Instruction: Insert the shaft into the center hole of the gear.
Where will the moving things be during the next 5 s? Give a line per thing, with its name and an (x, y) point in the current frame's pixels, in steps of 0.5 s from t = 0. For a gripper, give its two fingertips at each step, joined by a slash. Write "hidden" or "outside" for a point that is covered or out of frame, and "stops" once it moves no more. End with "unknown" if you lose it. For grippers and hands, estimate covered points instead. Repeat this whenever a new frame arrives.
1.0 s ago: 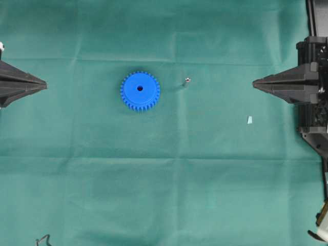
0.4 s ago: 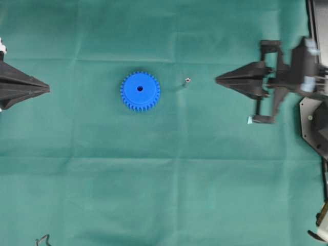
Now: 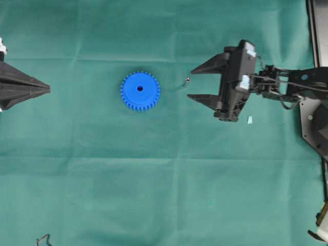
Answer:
small metal shaft: (187, 82) (187, 82) (187, 83) (188, 81) (173, 77) (158, 80) (144, 83) (138, 84) (138, 82) (139, 84) (139, 85)
robot's right gripper: (185, 96)/(192, 69) (181, 94)/(189, 72) (184, 85)/(186, 80) (186, 82)/(187, 77) (172, 78)/(173, 72) (137, 81)/(139, 76) (137, 86)/(139, 80) (136, 86)/(137, 80) stops

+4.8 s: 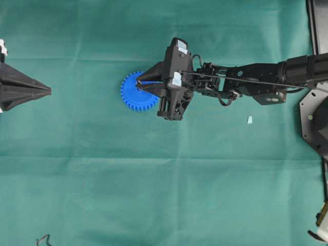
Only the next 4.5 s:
robot's right gripper: (134, 84)/(136, 79) (135, 88)/(137, 83) (135, 88)/(137, 83) (136, 89)/(137, 84) (129, 98)/(138, 69) (156, 87)/(163, 57) (202, 87)/(207, 55) (216, 88)/(221, 56) stops

